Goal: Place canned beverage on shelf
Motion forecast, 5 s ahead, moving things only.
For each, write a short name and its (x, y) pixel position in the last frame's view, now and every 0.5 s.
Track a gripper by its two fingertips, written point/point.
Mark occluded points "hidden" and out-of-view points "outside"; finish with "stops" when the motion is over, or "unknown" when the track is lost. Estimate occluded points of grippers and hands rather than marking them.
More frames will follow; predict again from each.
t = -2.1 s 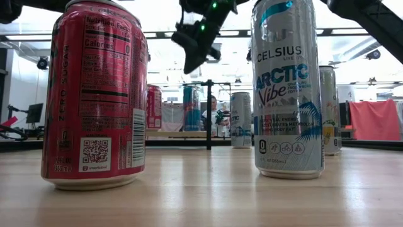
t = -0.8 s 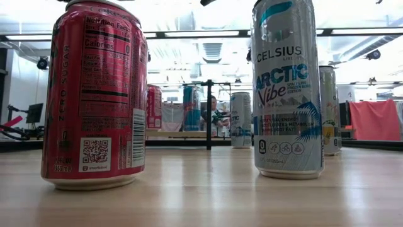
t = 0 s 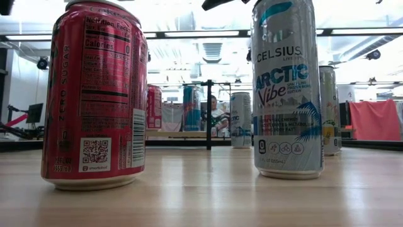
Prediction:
robot's right gripper: (203, 10)/(203, 10) (203, 10)/(203, 10) (202, 10)/(202, 10) (202, 8)/(202, 9) (201, 9)/(201, 9) (201, 9)/(201, 9) (202, 10)/(202, 10) (204, 15)/(204, 15) (204, 22)/(204, 22) (204, 23)/(204, 23) (181, 12)/(181, 12)

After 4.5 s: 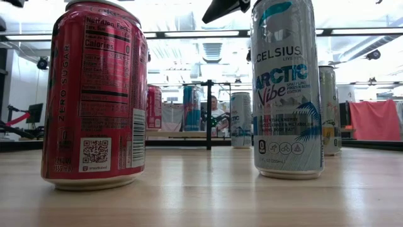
robot's left gripper: outside outside (95, 4)/(94, 1) (97, 39)/(97, 42) (97, 50)/(97, 53) (100, 51)/(104, 52) (91, 62)/(96, 64) (96, 69)/(100, 73) (95, 74)/(99, 76) (96, 77)/(99, 78) (97, 86)/(101, 88)
robot's right gripper: (204, 23)/(204, 23) (181, 12)/(181, 12) (174, 4)/(174, 4) (176, 9)/(176, 9) (177, 10)/(177, 10) (176, 9)/(176, 9) (176, 8)/(176, 8) (176, 8)/(176, 8) stops

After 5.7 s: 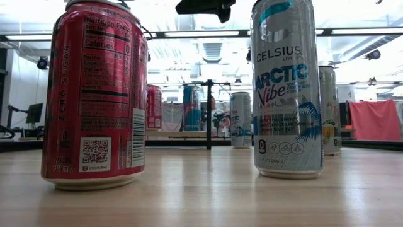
robot's left gripper: (101, 86)/(105, 89) (101, 86)/(106, 89) (105, 77)/(110, 80) (110, 65)/(114, 65) (115, 70)/(115, 70) (114, 75)/(114, 75) (106, 78)/(106, 78) (80, 68)/(80, 68) (81, 67)/(81, 67) (81, 74)/(81, 74) (91, 73)/(91, 73)

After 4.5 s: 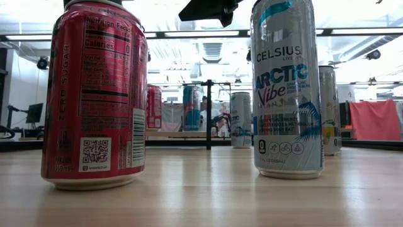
robot's left gripper: (81, 74)/(81, 74) (91, 73)/(91, 73) (95, 55)/(95, 55) (106, 27)/(106, 27) (98, 20)/(98, 20) (94, 15)/(94, 15) (65, 79)/(65, 79) (78, 65)/(78, 65) (82, 71)/(82, 71) (87, 72)/(87, 72) (90, 70)/(90, 70)
robot's right gripper: (180, 18)/(180, 18) (180, 19)/(180, 19) (181, 20)/(181, 20) (181, 20)/(181, 20) (183, 33)/(183, 33) (184, 36)/(184, 36) (186, 46)/(186, 46) stops

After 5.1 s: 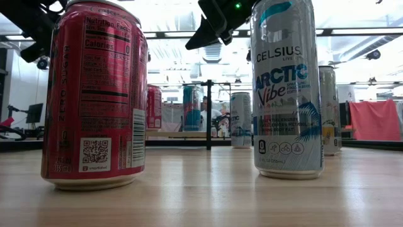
robot's left gripper: (90, 70)/(90, 70) (88, 75)/(88, 75) (93, 74)/(93, 74) (99, 69)/(99, 69) (94, 42)/(94, 42) (89, 63)/(89, 63) (89, 74)/(89, 74) (90, 75)/(90, 75) (93, 75)/(93, 75) (92, 69)/(92, 69) (93, 68)/(93, 68)
robot's right gripper: (186, 48)/(186, 48) (186, 48)/(186, 48) (186, 48)/(186, 48) (186, 48)/(186, 48) (187, 49)/(187, 49) (188, 50)/(188, 50) (188, 51)/(188, 51) (189, 51)/(189, 51) (189, 51)/(189, 51) (189, 51)/(189, 51) (184, 38)/(184, 38)

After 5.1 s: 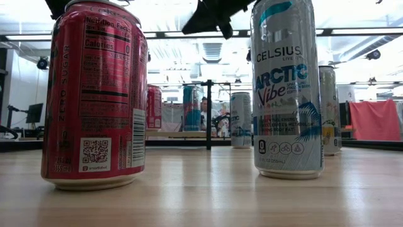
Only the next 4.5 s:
robot's left gripper: (92, 68)/(92, 68) (100, 72)/(100, 72) (99, 71)/(99, 71) (100, 70)/(100, 70) (99, 73)/(99, 73) (91, 72)/(91, 72) (94, 67)/(94, 67) (89, 64)/(89, 64) (90, 70)/(90, 70) (93, 68)/(93, 68)
robot's right gripper: (182, 32)/(182, 32) (179, 31)/(179, 31) (180, 33)/(180, 33) (181, 36)/(181, 36) (186, 44)/(186, 44) (190, 49)/(190, 49) (190, 49)/(190, 49) (183, 42)/(183, 42) (185, 45)/(185, 45) (187, 48)/(187, 48)

